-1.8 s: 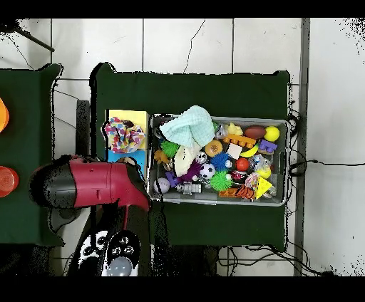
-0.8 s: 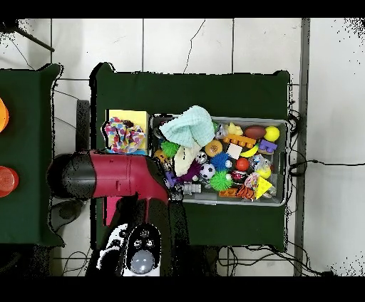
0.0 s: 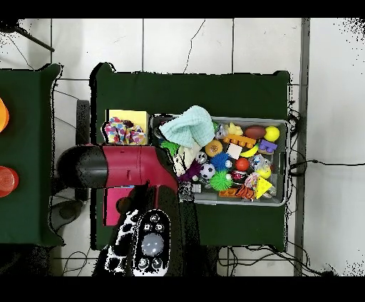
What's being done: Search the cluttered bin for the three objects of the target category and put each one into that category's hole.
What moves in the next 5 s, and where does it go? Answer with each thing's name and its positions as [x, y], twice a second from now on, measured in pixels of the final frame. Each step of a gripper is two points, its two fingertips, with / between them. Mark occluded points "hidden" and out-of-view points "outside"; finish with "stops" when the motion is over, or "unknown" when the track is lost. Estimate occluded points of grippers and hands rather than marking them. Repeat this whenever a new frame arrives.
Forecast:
polka-dot cloth: [124, 135] [124, 135] [124, 135] [124, 135] [124, 135] [124, 135] [124, 135] [122, 132] hidden hidden [137, 114]
gripper: [127, 151]/[127, 151] [121, 150]/[121, 150] [116, 153]/[116, 153] [117, 150]/[117, 150] [118, 148]/[118, 148] [120, 149]/[120, 149] [120, 146]/[120, 146] [117, 136]/[117, 136] [116, 129]/[116, 129] [125, 118]/[125, 118] [141, 110]/[141, 110]

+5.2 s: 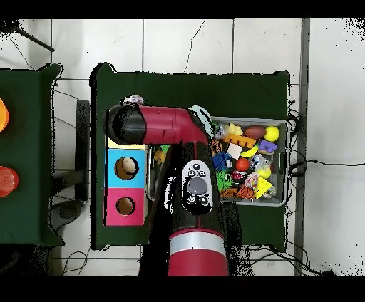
polka-dot cloth: [137, 114] [137, 124] [125, 129] [121, 132] [123, 131] [124, 131] stops
gripper: [146, 111]/[146, 111] [142, 123]/[142, 123] [128, 129]/[128, 129] [124, 135]/[124, 135] [128, 130]/[128, 130] [128, 130]/[128, 130] [131, 127]/[131, 127] [132, 126]/[132, 126] [132, 126]/[132, 126] [128, 132]/[128, 132] [127, 132]/[127, 132]

